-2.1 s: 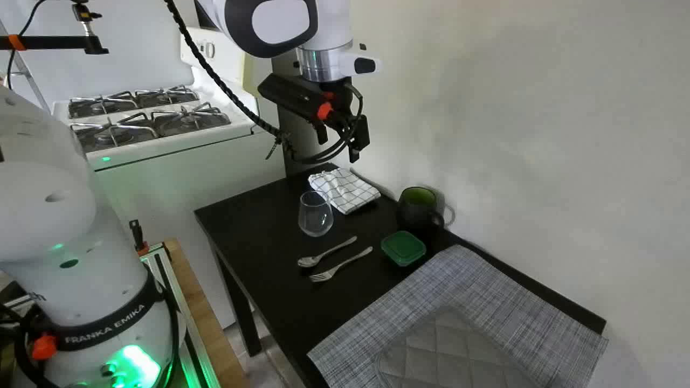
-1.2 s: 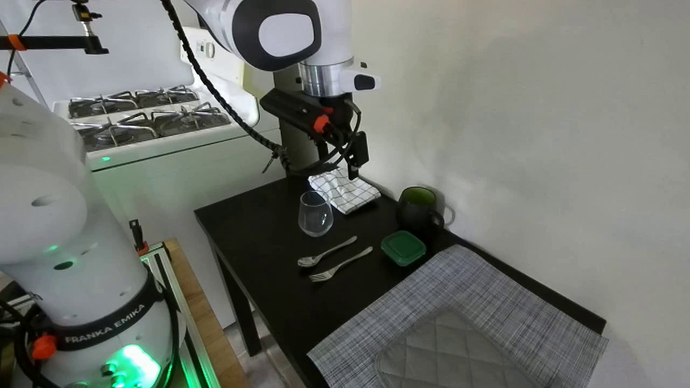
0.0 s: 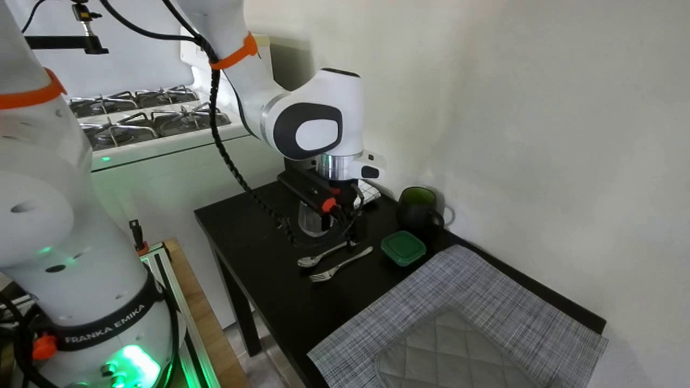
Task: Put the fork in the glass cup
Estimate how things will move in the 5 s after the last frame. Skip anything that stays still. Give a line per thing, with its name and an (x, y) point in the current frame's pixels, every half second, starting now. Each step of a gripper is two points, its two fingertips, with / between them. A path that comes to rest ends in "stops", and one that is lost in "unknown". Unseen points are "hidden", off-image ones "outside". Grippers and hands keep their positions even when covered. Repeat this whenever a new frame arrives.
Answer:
silver fork: (341, 265) (341, 265) (341, 265) (341, 265) (341, 265) (341, 261) (345, 255) (346, 234) (335, 206) (337, 174) (342, 162)
gripper: (350, 250)/(326, 231) (360, 261)/(336, 242) (364, 270)/(346, 255) (368, 270)/(345, 251) (361, 267)/(347, 256) (355, 258)/(353, 256) (359, 252)/(357, 250) (363, 230)/(360, 228) (348, 201)/(346, 199) (352, 166)/(350, 165) (353, 155)/(351, 153)

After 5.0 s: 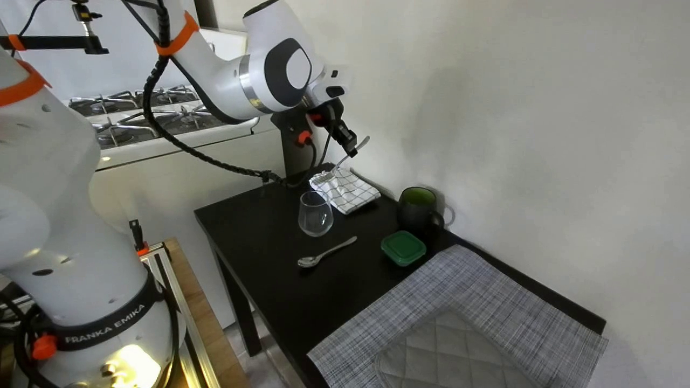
silver fork: (342, 162) (334, 168) (328, 172) (323, 170) (327, 173) (334, 181) (335, 193) (336, 198) stops
gripper: (353, 155)/(351, 153) (347, 160)/(345, 159) (340, 165)/(338, 164) (335, 163)/(334, 161) (338, 159)/(336, 158) (345, 173)/(344, 171) (345, 182)/(344, 180) (346, 189)/(345, 188) (344, 193)/(341, 189) (343, 194)/(334, 181) (343, 183)/(330, 168)

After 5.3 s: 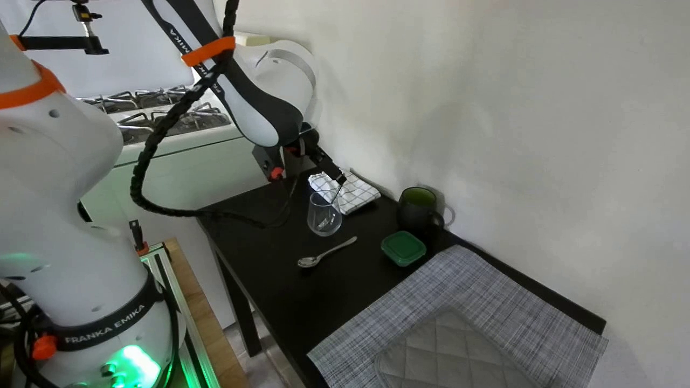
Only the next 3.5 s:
gripper: (343, 181)/(328, 166) (353, 192)/(335, 177) (352, 193)/(333, 180) (350, 190)/(331, 177) (349, 187)/(330, 174) stops

